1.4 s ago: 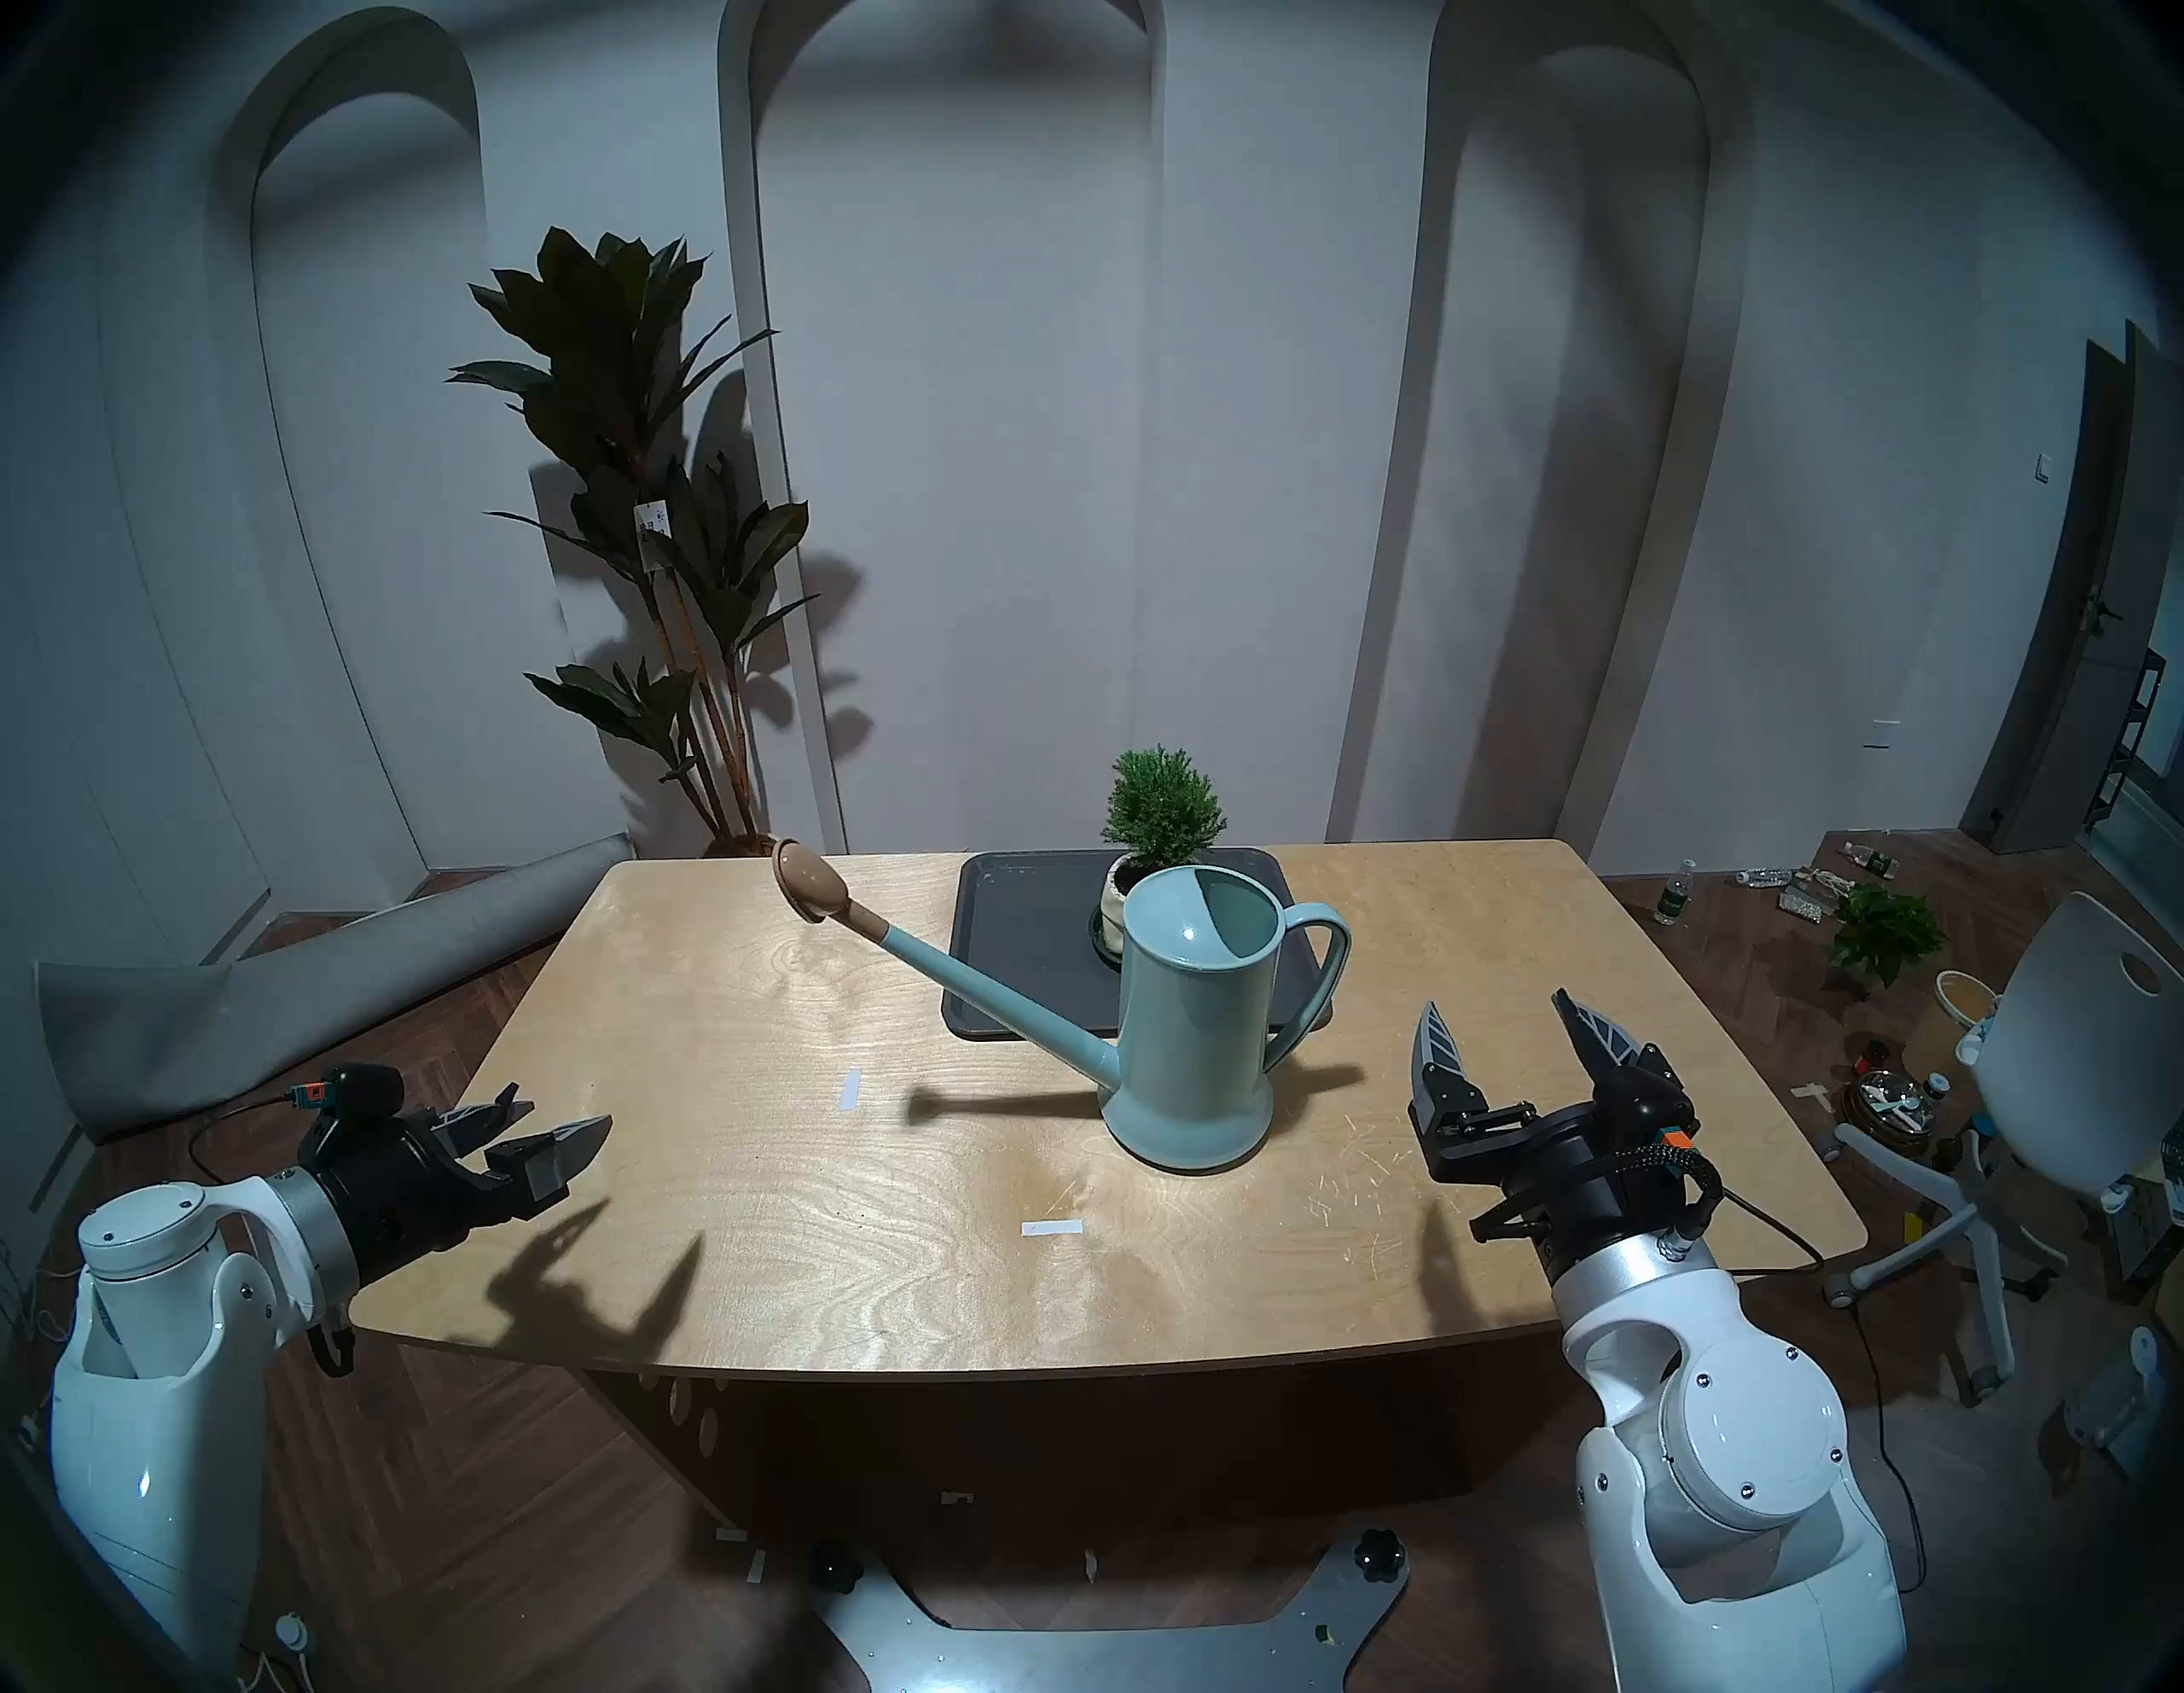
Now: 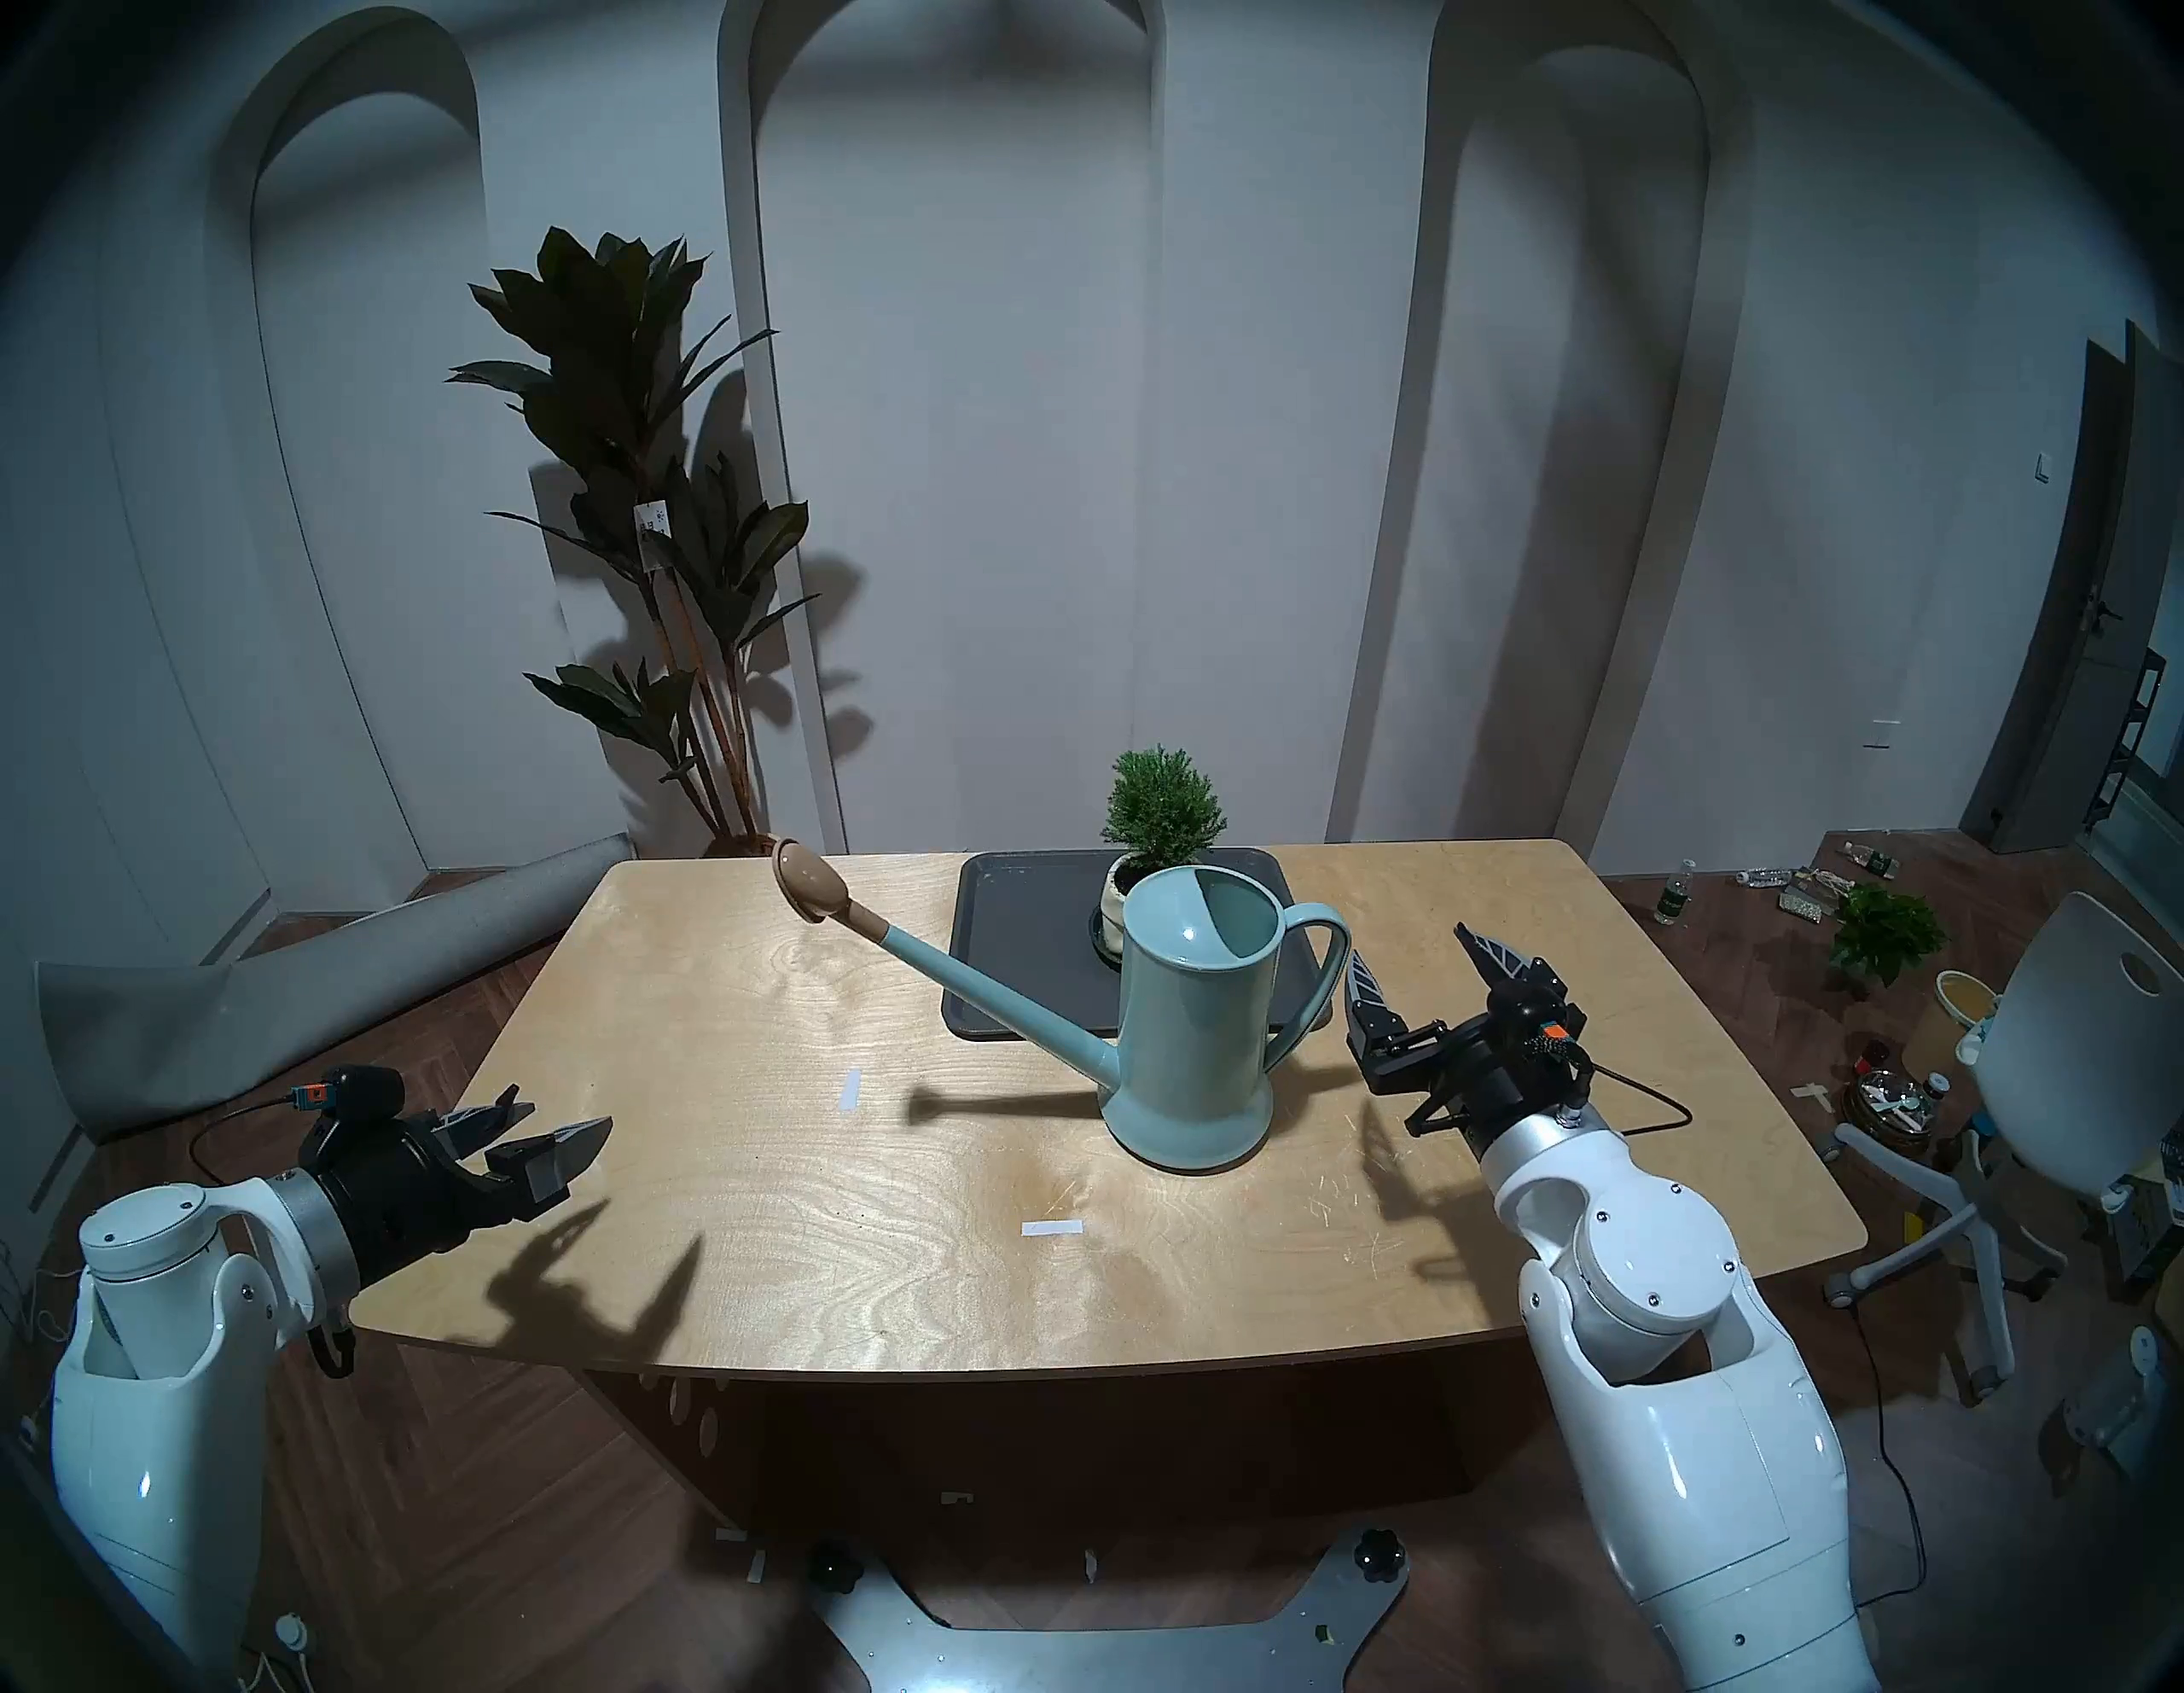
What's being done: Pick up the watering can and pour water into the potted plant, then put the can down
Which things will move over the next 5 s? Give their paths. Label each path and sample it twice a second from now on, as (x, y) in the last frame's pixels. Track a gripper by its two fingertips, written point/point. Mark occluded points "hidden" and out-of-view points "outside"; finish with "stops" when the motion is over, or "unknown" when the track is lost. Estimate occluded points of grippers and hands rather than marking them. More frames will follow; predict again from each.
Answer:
light blue watering can: (1167, 1010) (1167, 1010) (1167, 1010) (1169, 1010) (1175, 1008) (1204, 1014) (1250, 1026) (1295, 1039) (1365, 1051) (1389, 1044) (1372, 980)
robot's right gripper: (1441, 930)/(1343, 954) (1388, 916)/(1297, 942) (1356, 895)/(1268, 923) (1360, 888)/(1273, 913) (1341, 888)/(1255, 912) (1315, 902)/(1303, 904) (1356, 886)/(1342, 887) (1456, 931)/(1443, 930) (1542, 940)/(1529, 938) (1563, 919)/(1550, 918) (1543, 843)/(1529, 843)

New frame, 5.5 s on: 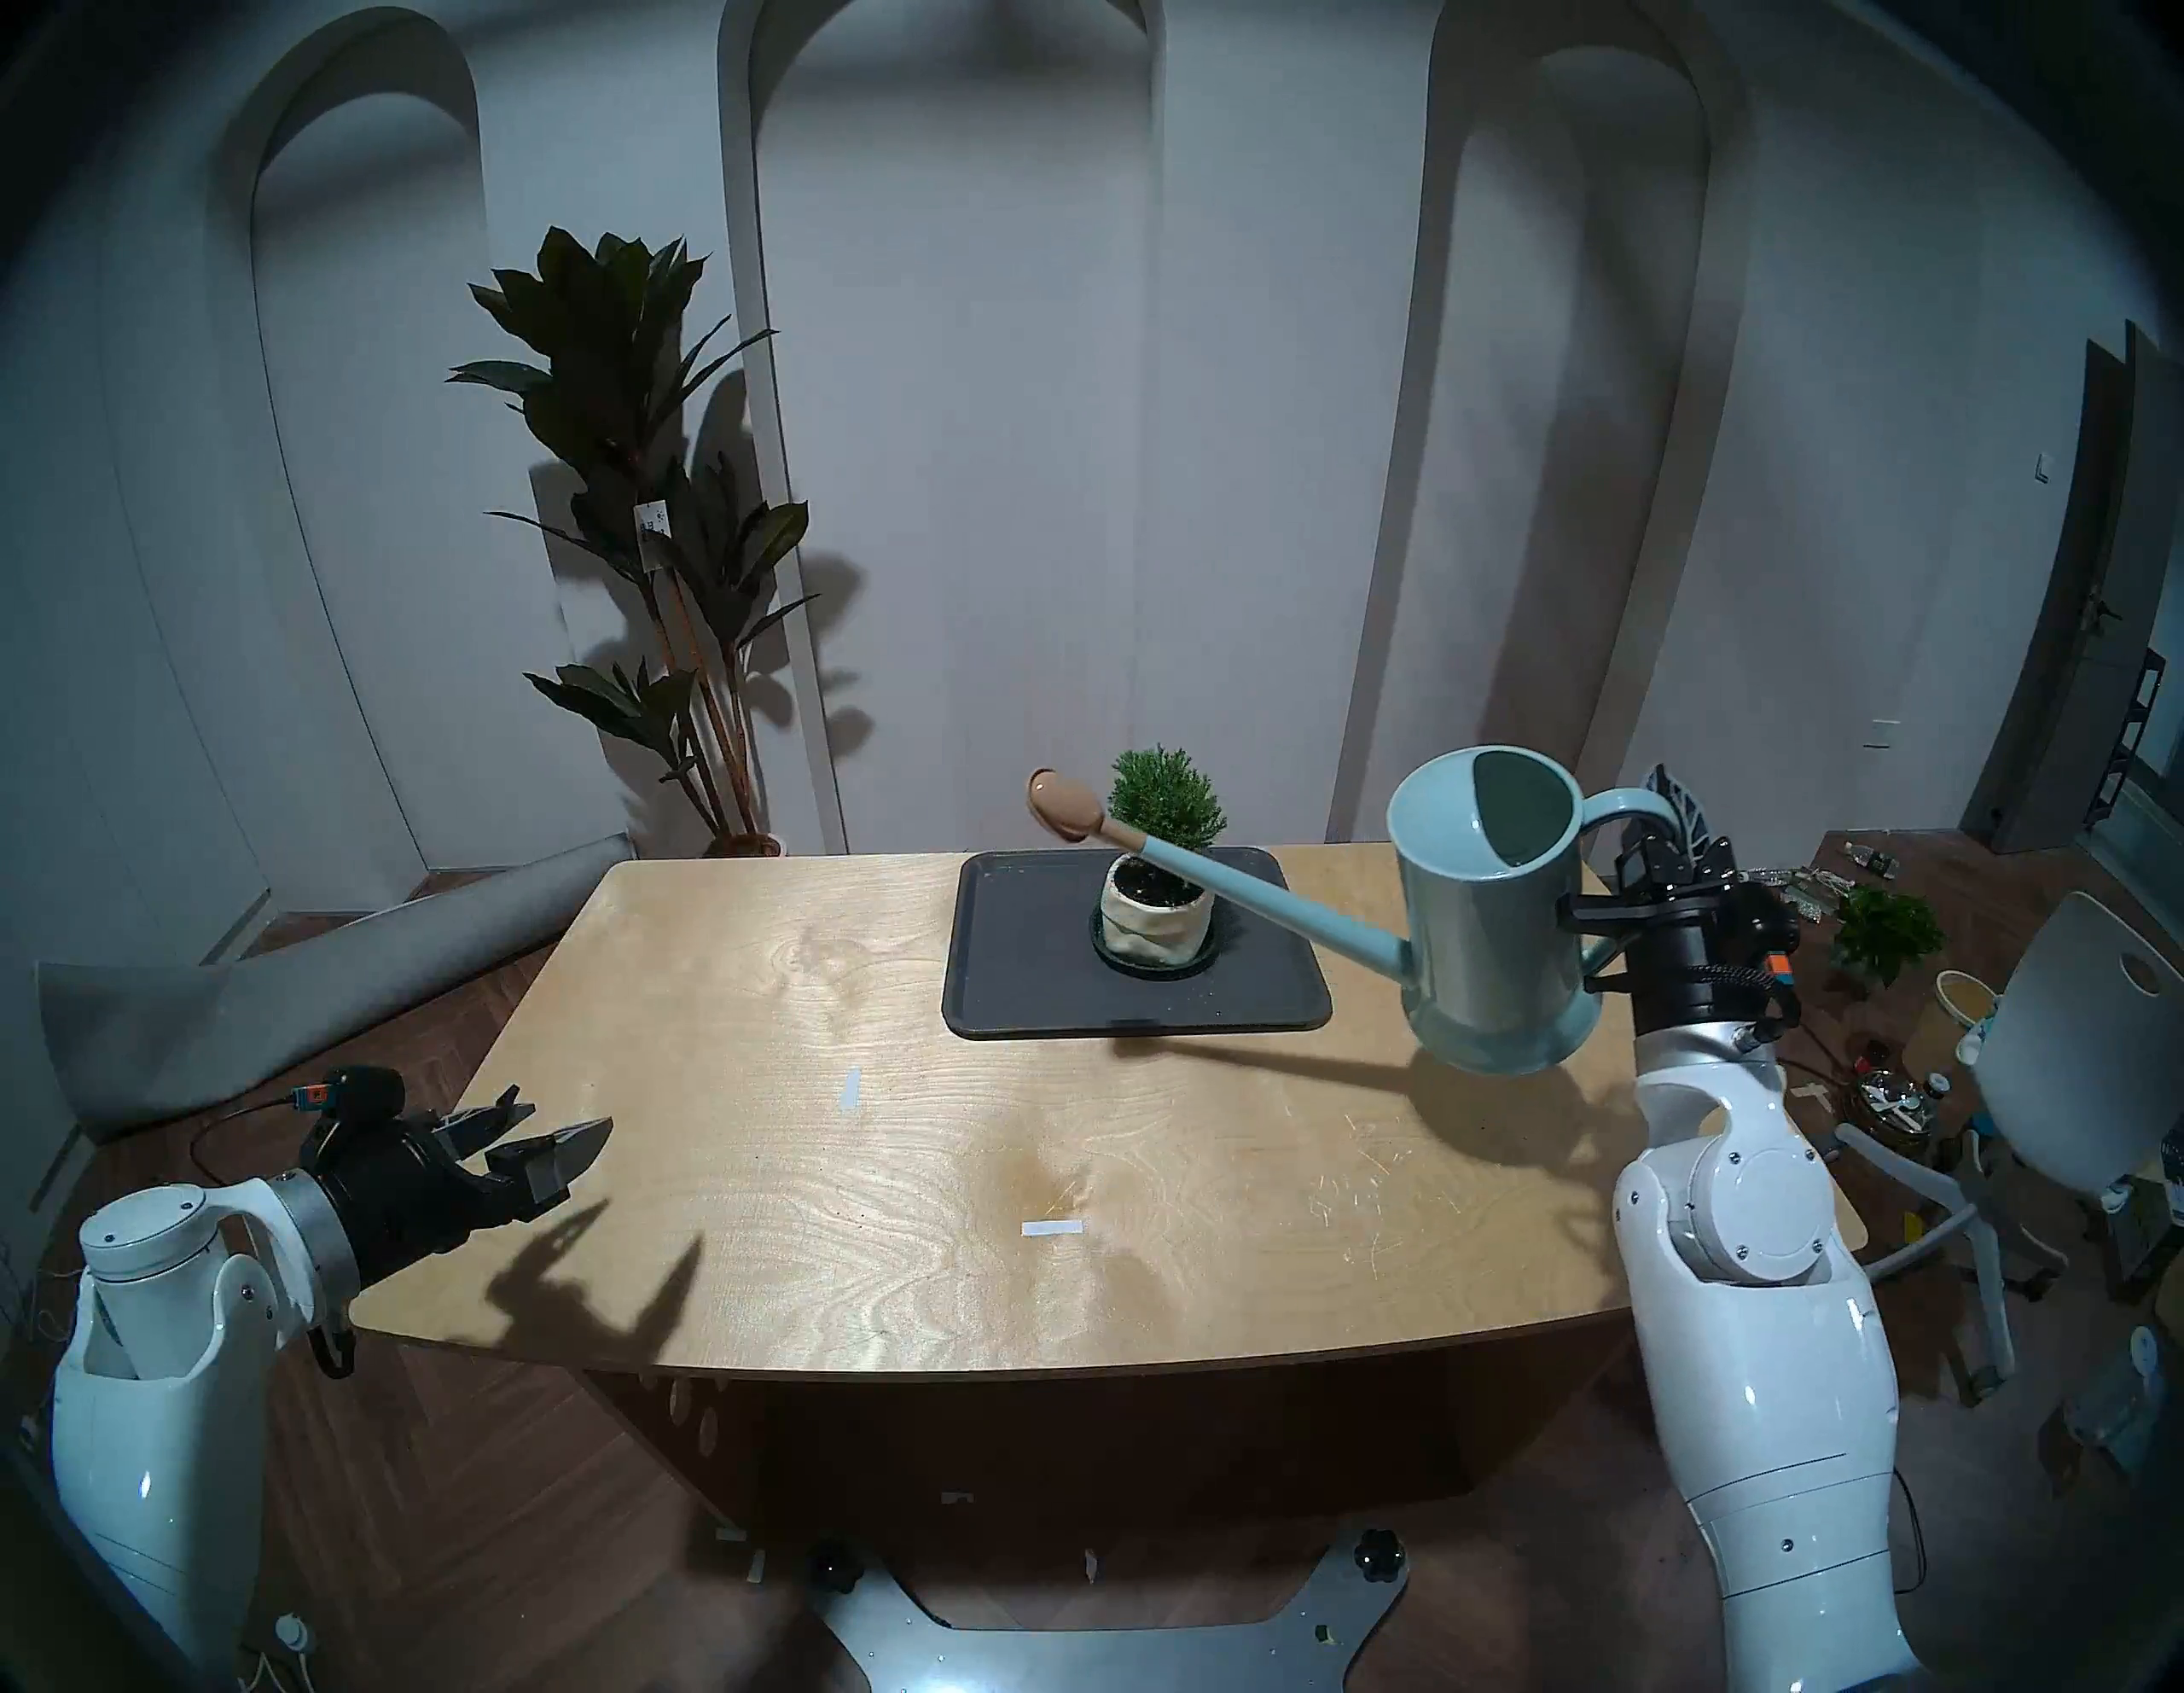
light blue watering can: (1460, 901) (1585, 833) (1663, 785) (1652, 774) (1658, 745) (1656, 719) (1640, 701) (1612, 697) (1574, 703) (1536, 709) (1545, 671)
robot's right gripper: (1644, 760)/(1629, 759) (1804, 677)/(1788, 676) (1852, 610)/(1837, 611) (1791, 588)/(1776, 592) (1782, 547)/(1768, 551) (1757, 500)/(1744, 506) (1717, 497)/(1705, 504) (1712, 478)/(1700, 485) (1683, 506)/(1671, 512) (1622, 538)/(1610, 542) (1621, 466)/(1609, 471)

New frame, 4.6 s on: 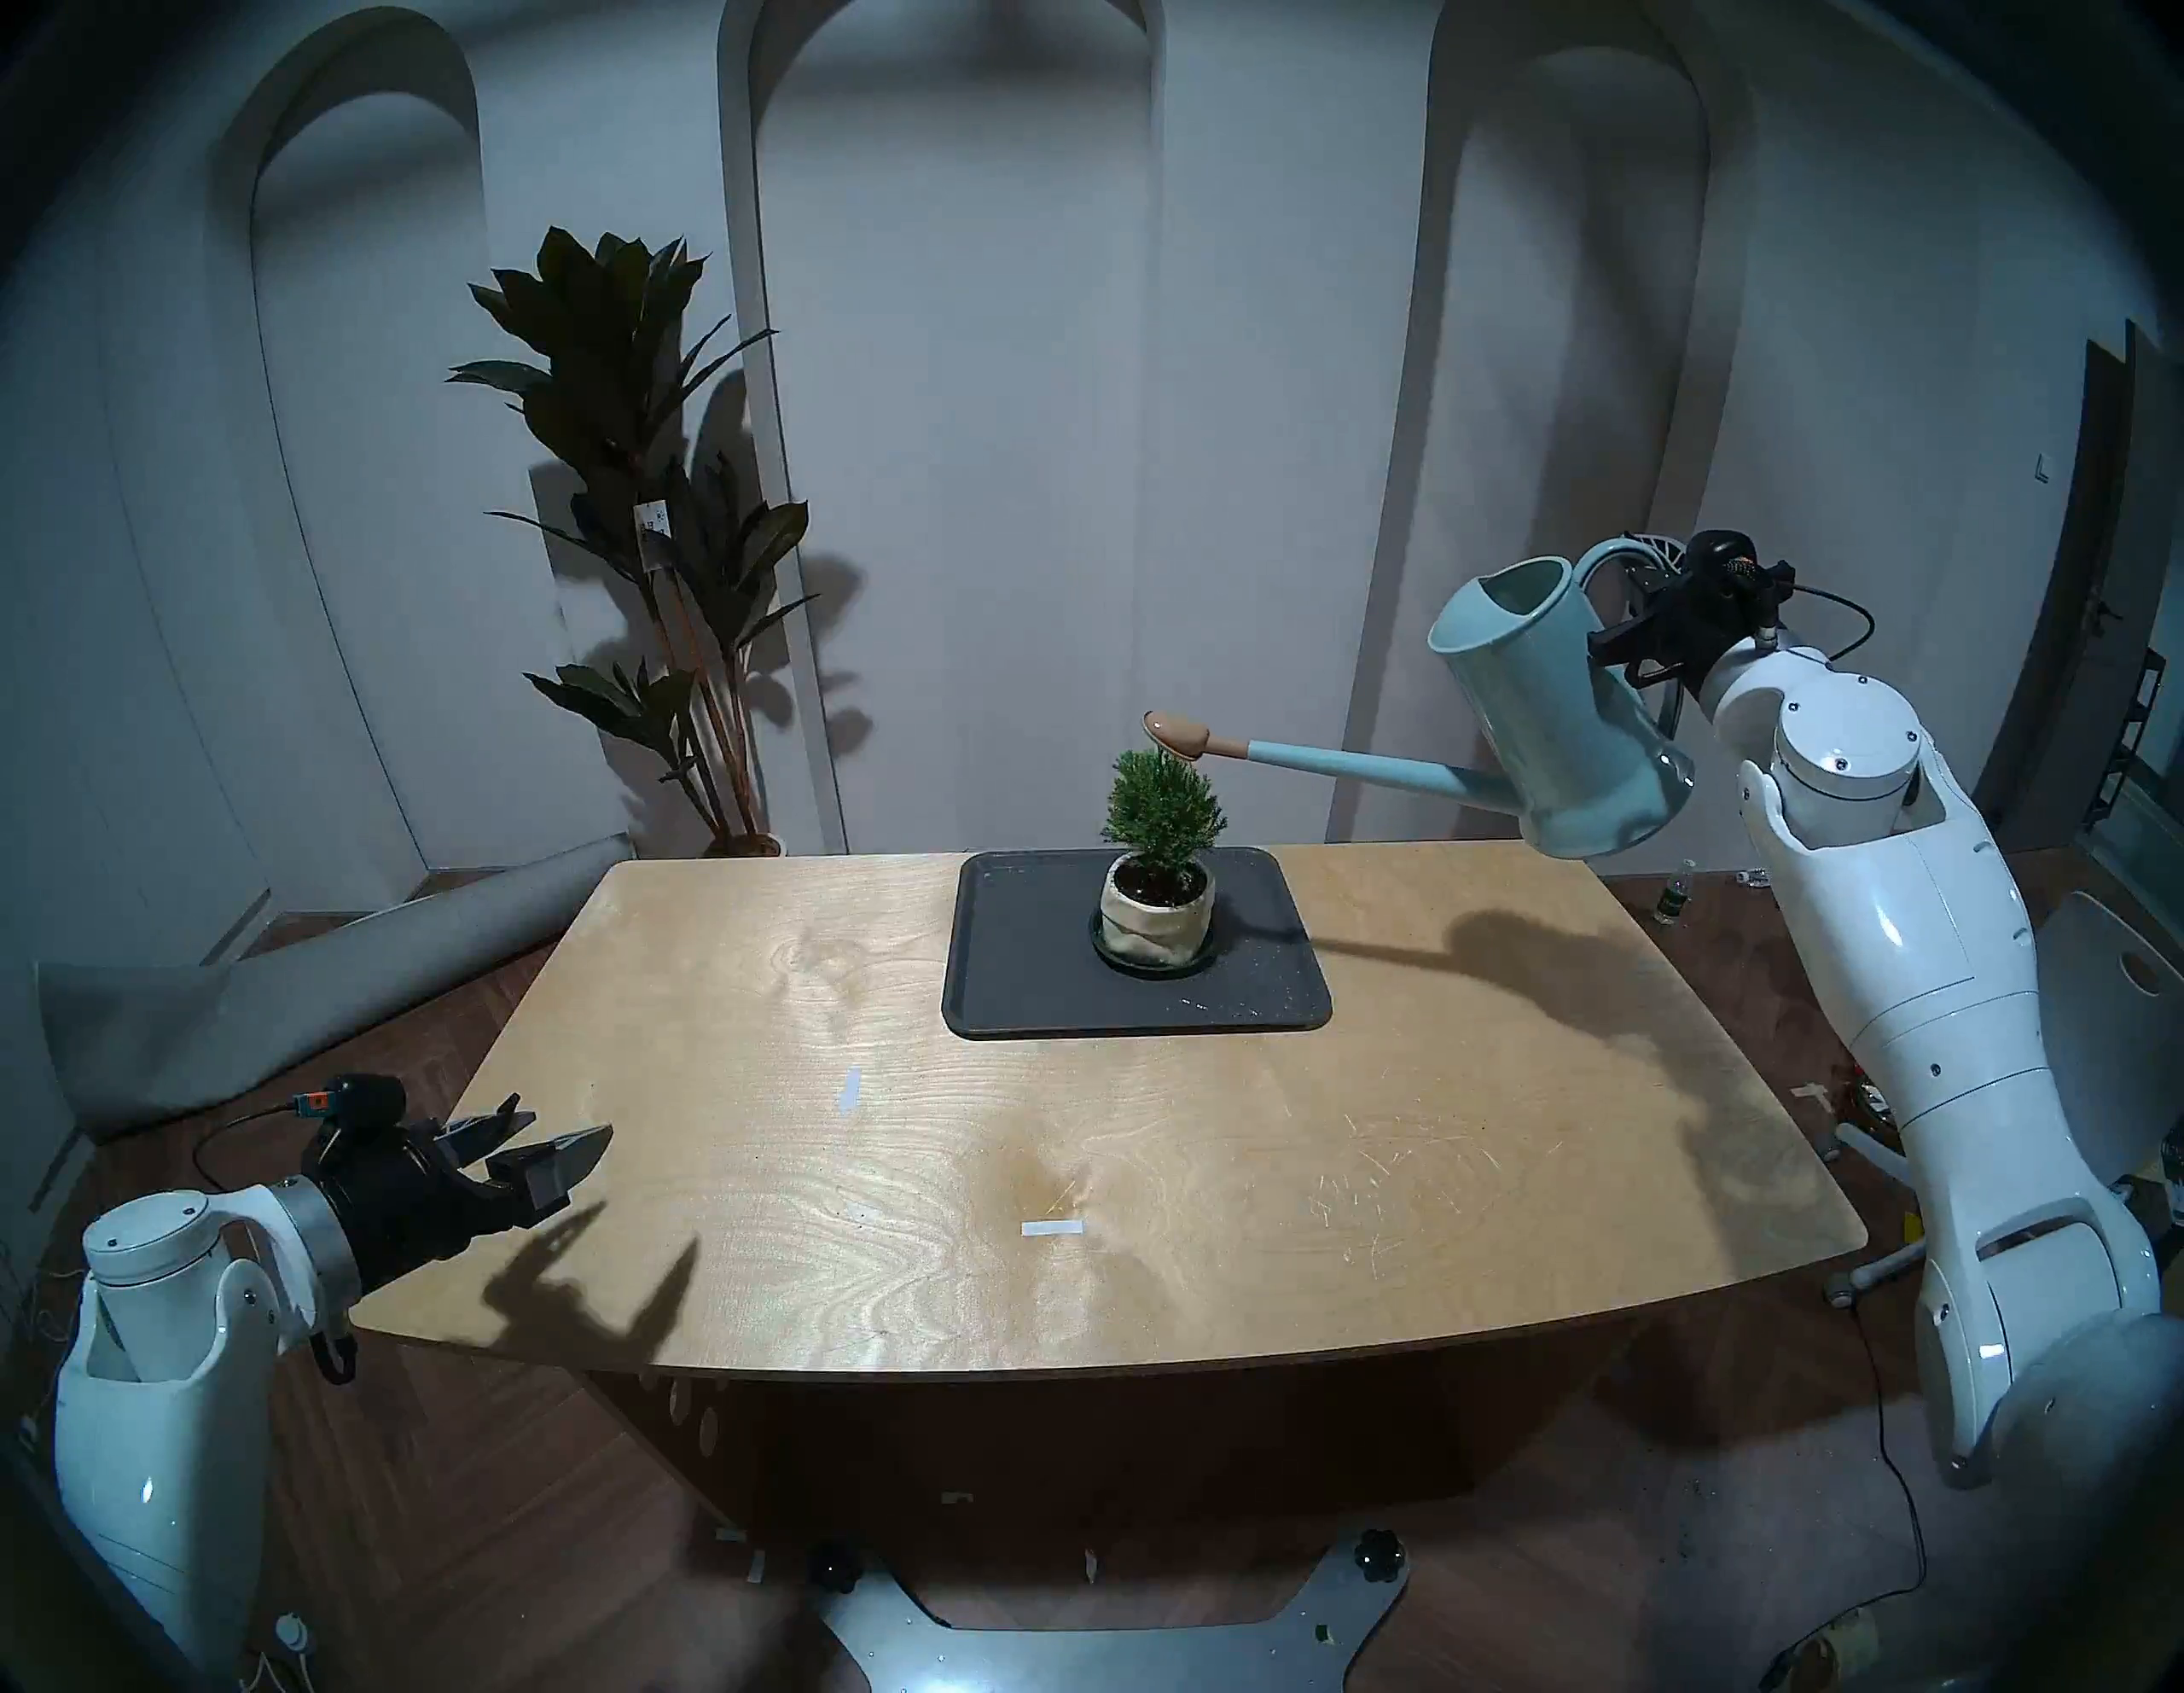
light blue watering can: (1529, 710) (1549, 662) (1569, 613) (1580, 592) (1584, 590) (1589, 588) (1587, 610) (1582, 638) (1573, 662) (1583, 652) (1573, 846)
robot's right gripper: (1614, 530)/(1602, 535) (1631, 445)/(1618, 451) (1652, 398)/(1639, 405) (1595, 356)/(1584, 365) (1679, 240)/(1667, 247) (1718, 320)/(1706, 328) (1600, 428)/(1588, 436) (1673, 415)/(1660, 422) (1655, 455)/(1643, 462) (1714, 453)/(1700, 458) (1736, 700)/(1723, 701)

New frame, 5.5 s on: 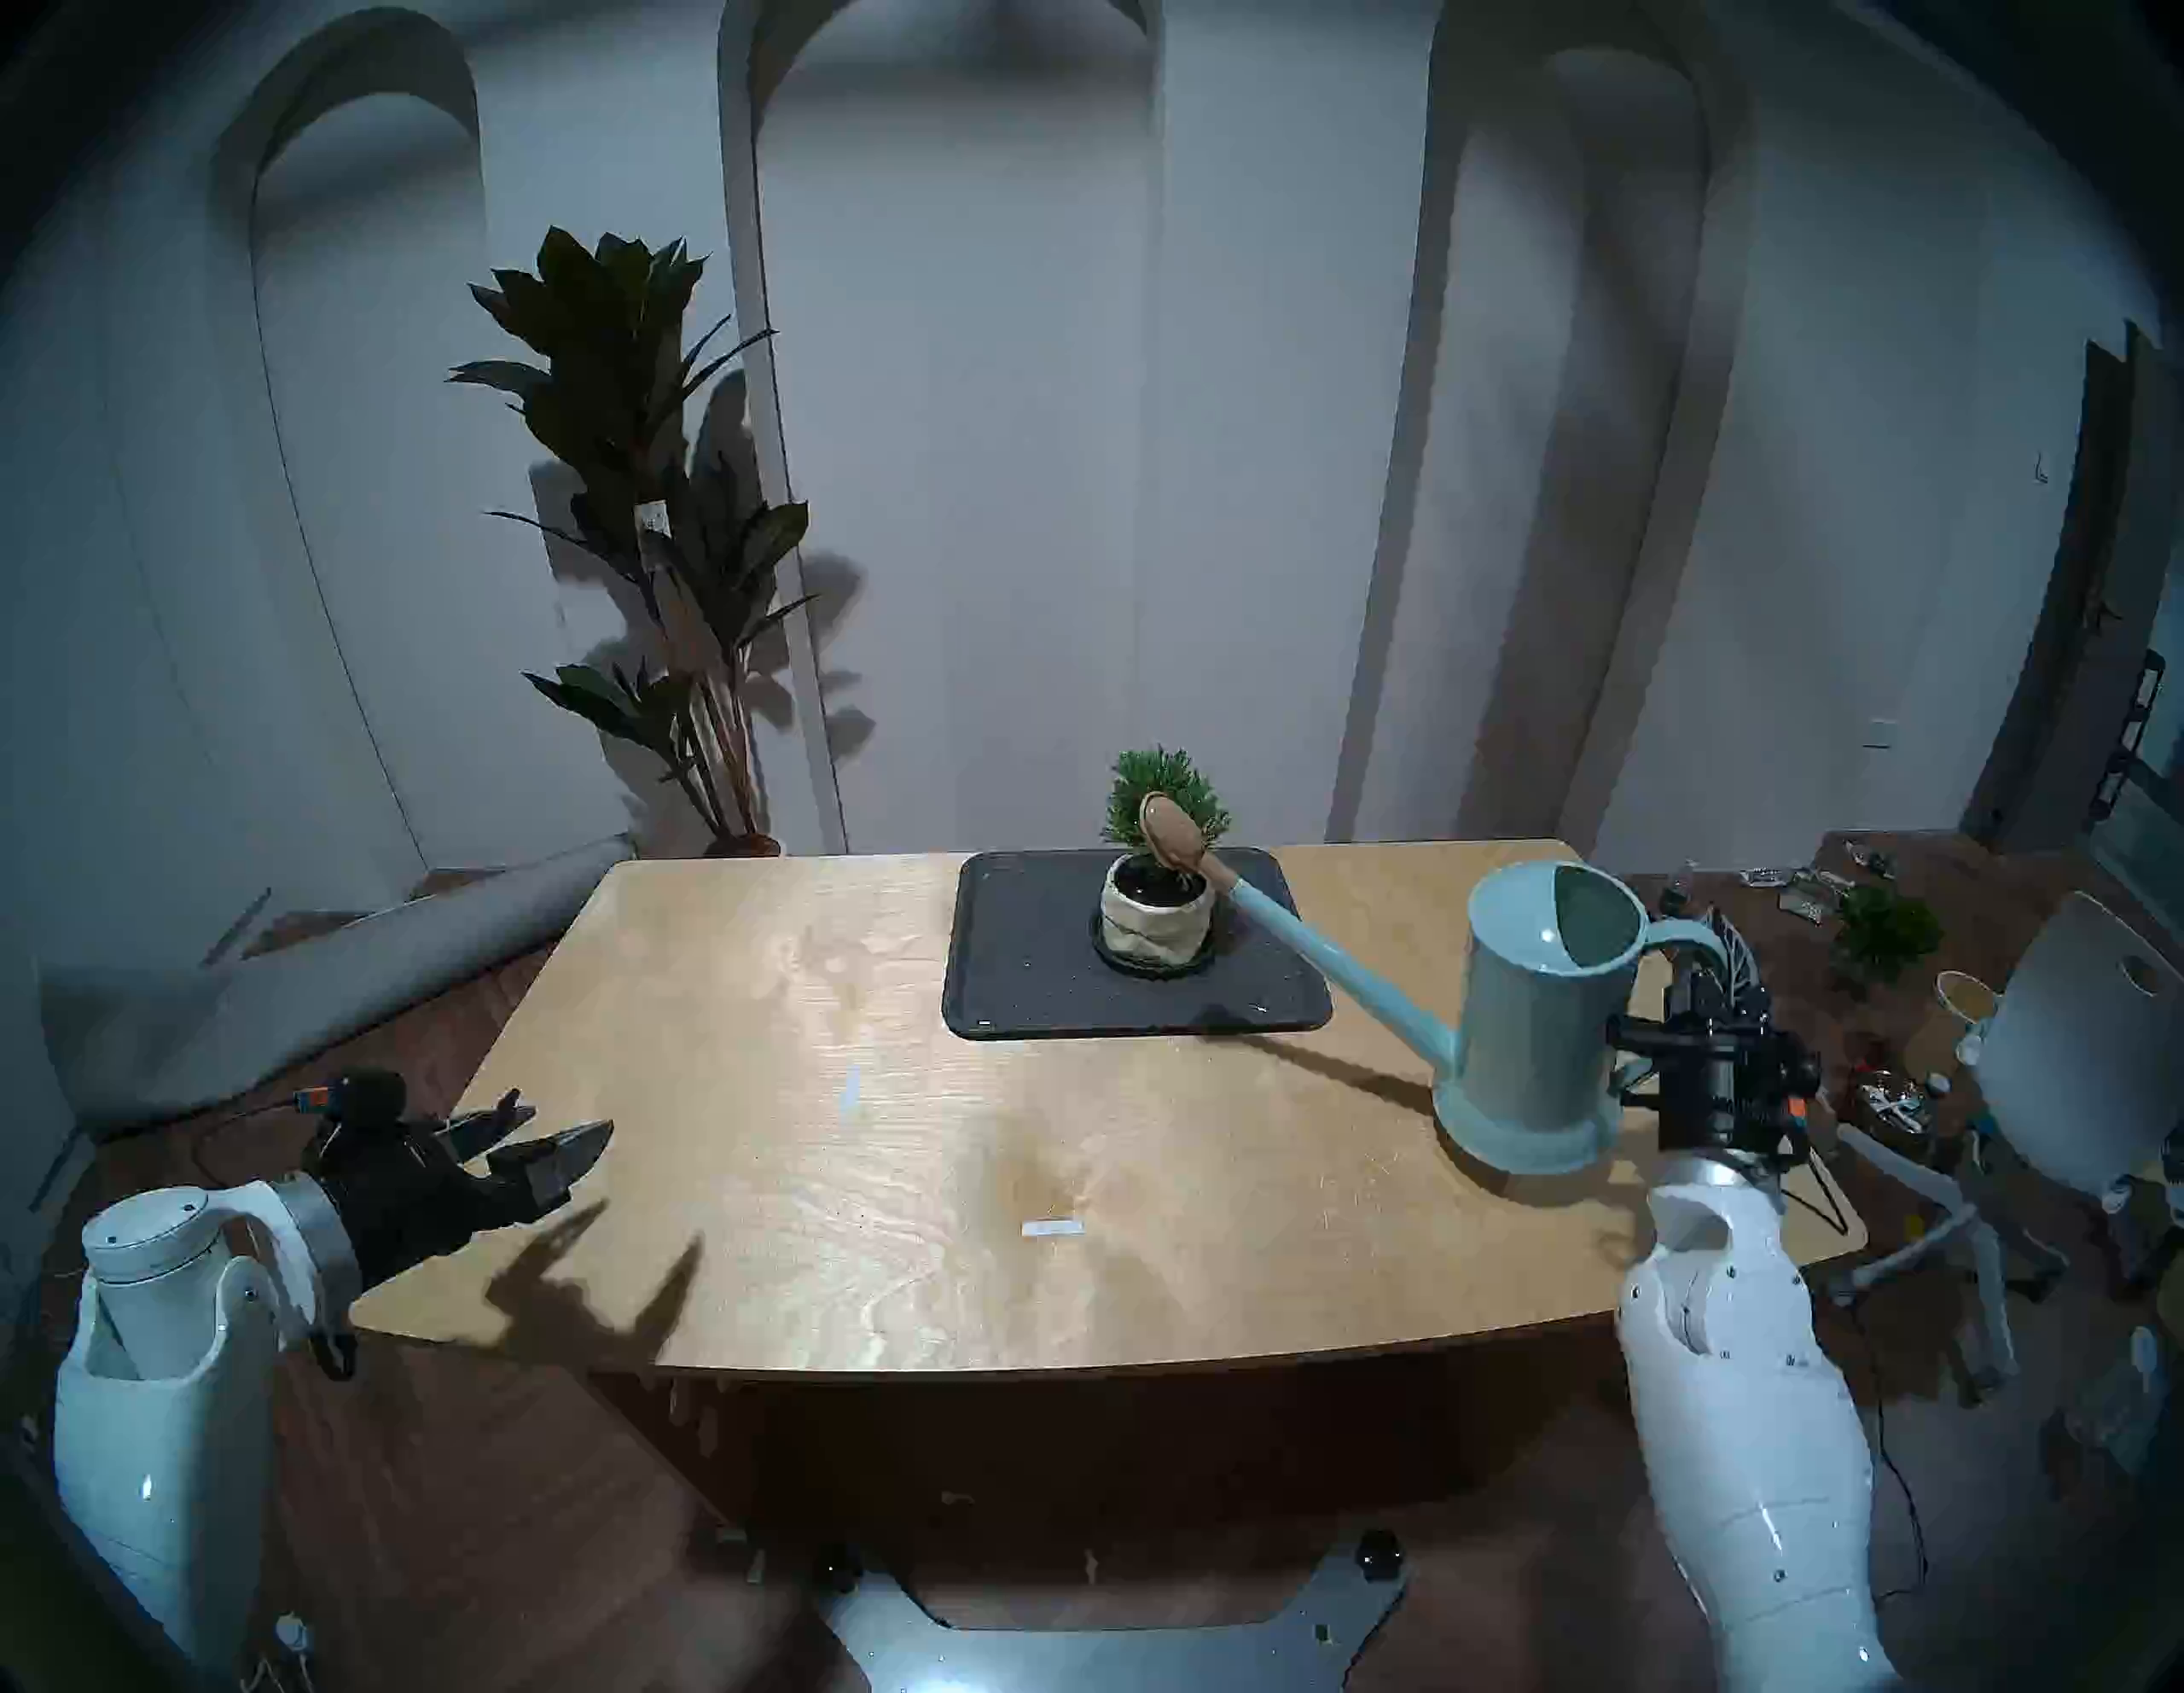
light blue watering can: (1515, 1007) (1553, 1089) (1587, 1147) (1600, 1137) (1597, 1048) (1571, 1039) (1572, 1065) stops
robot's right gripper: (1702, 900)/(1691, 898) (1766, 1002)/(1755, 998) (1815, 1088)/(1806, 1084) (1819, 1081)/(1811, 1077) (1817, 986)/(1808, 983) (1773, 946)/(1764, 943) (1781, 1012)/(1772, 1007) (1773, 1011)/(1764, 1005) (1818, 1027)/(1739, 982) (1827, 1085)/(1747, 1037) (1798, 1131)/(1718, 1085)

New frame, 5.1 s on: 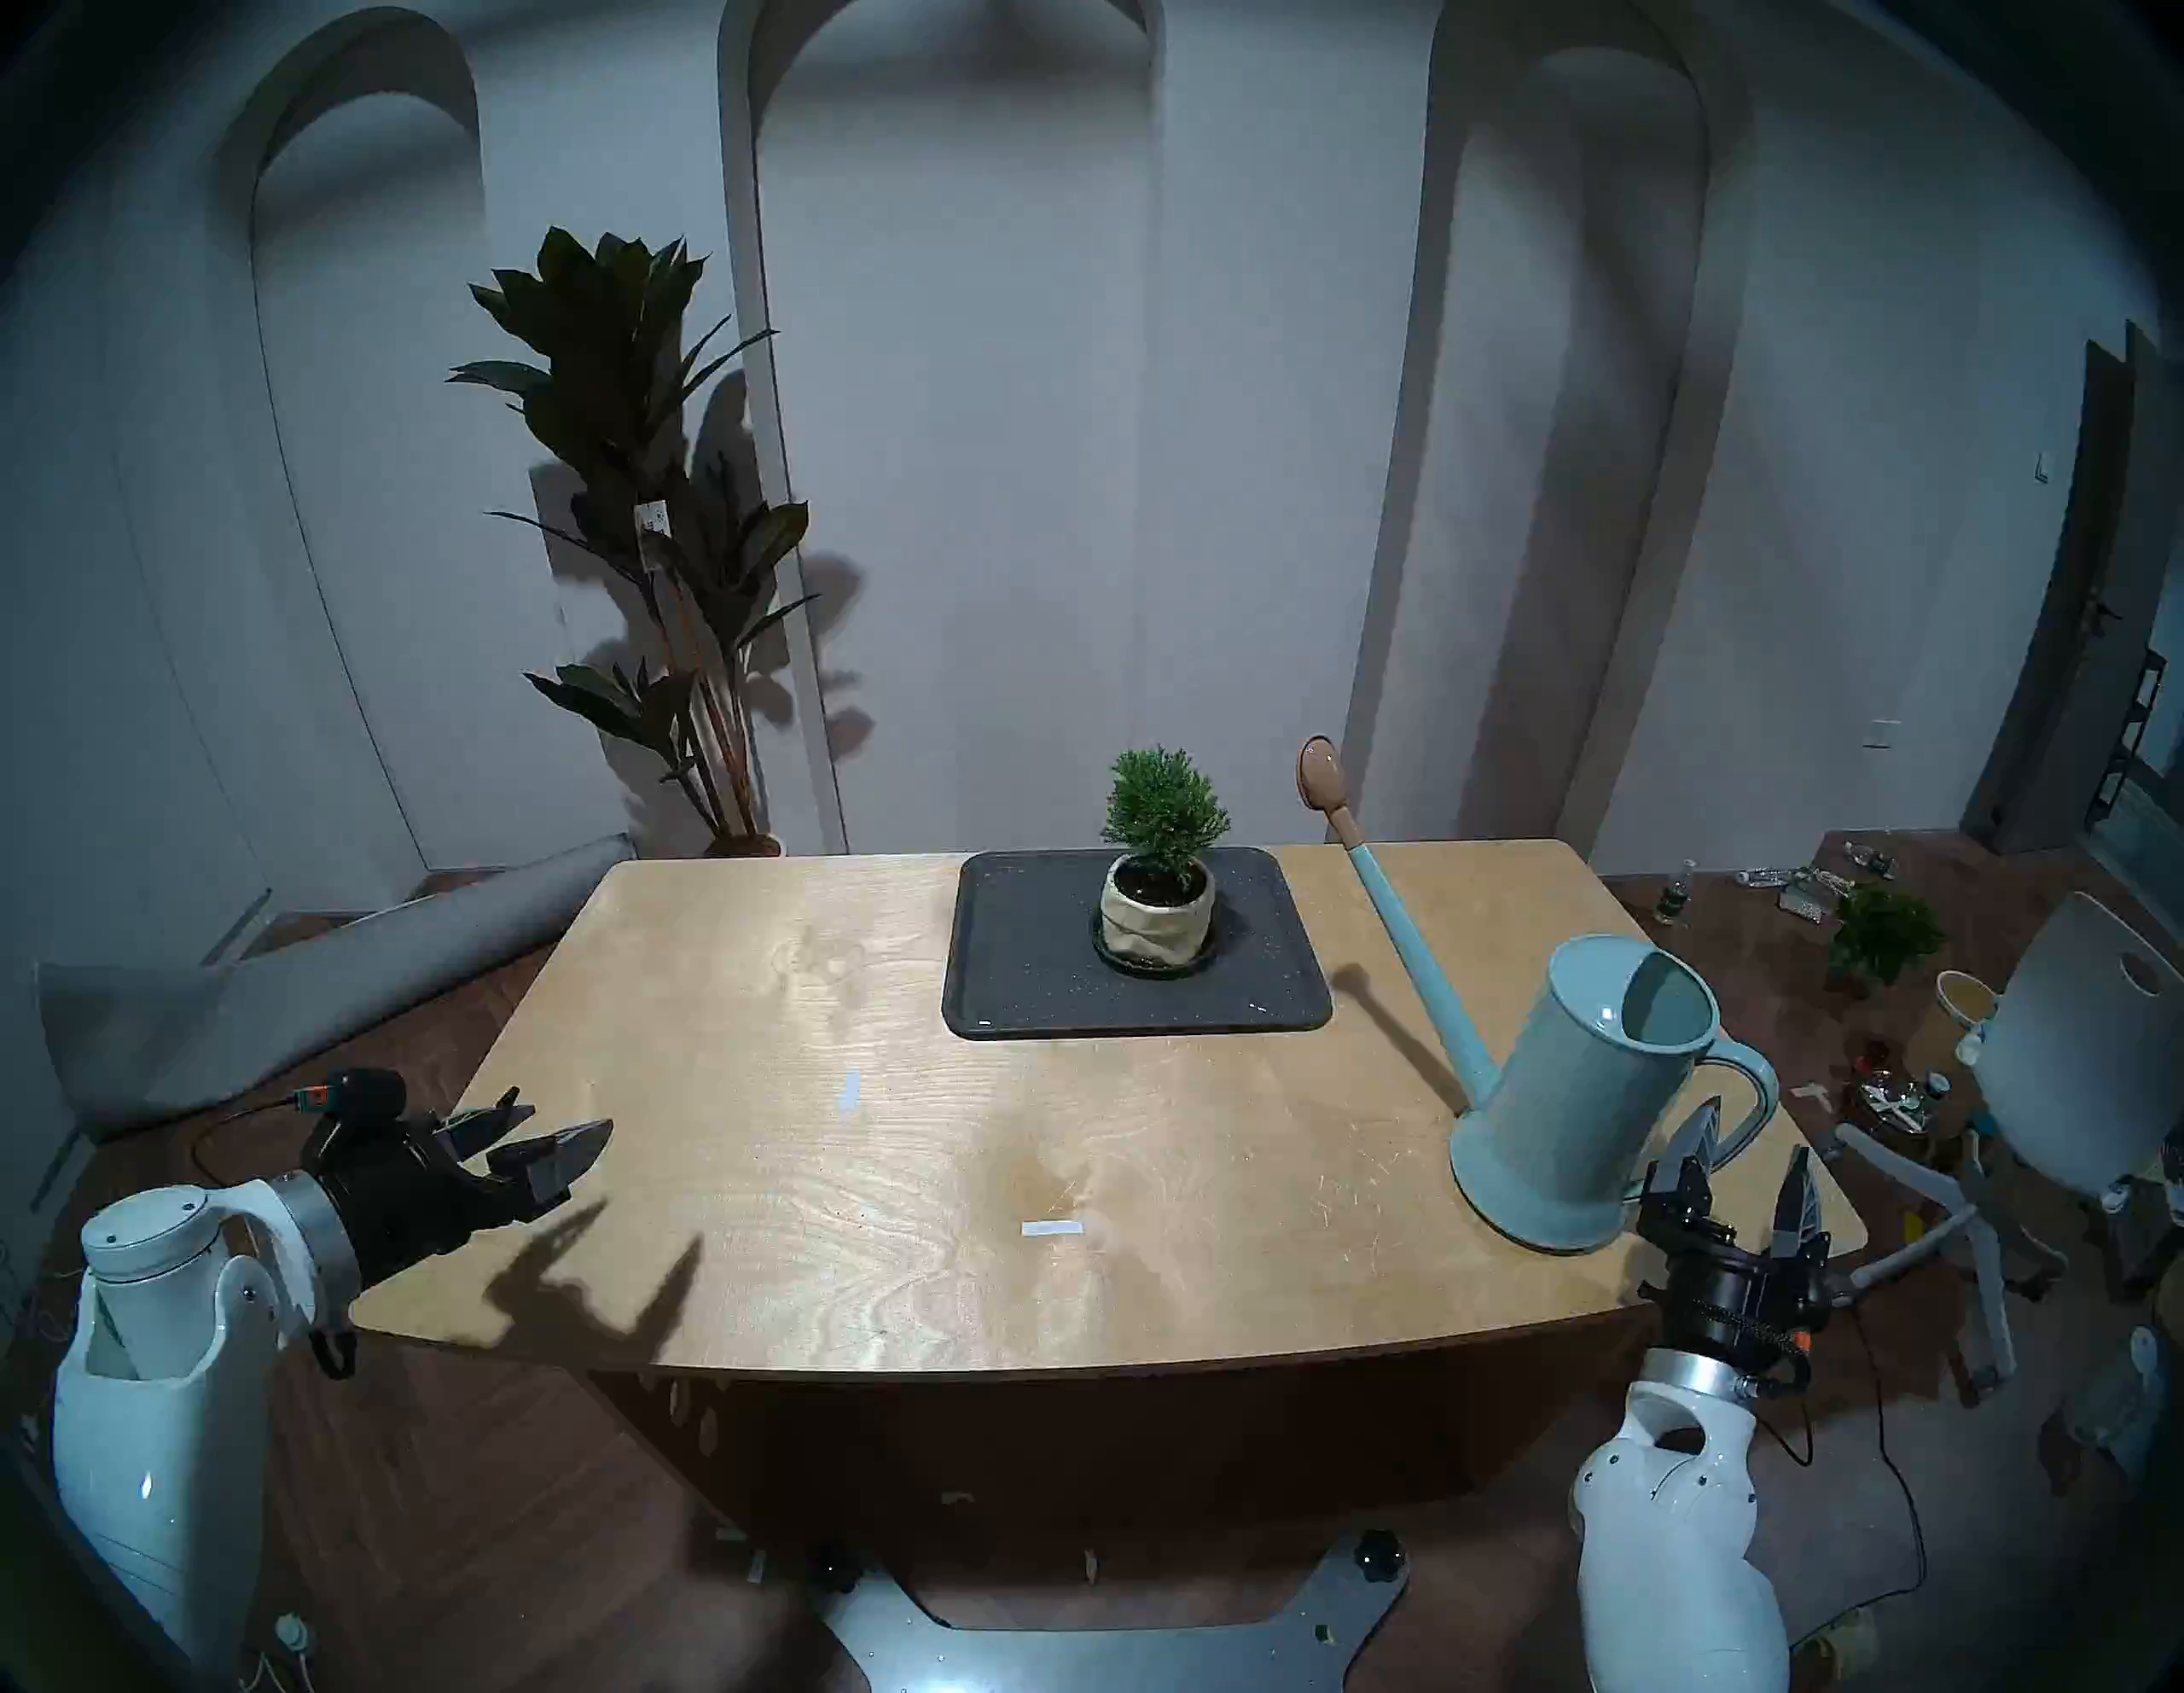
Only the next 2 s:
robot's right gripper: (1790, 1134)/(1710, 1089) (1683, 1146)/(1595, 1116) (1596, 1185)/(1493, 1179) (1612, 1212)/(1489, 1230) (1698, 1239)/(1570, 1250)

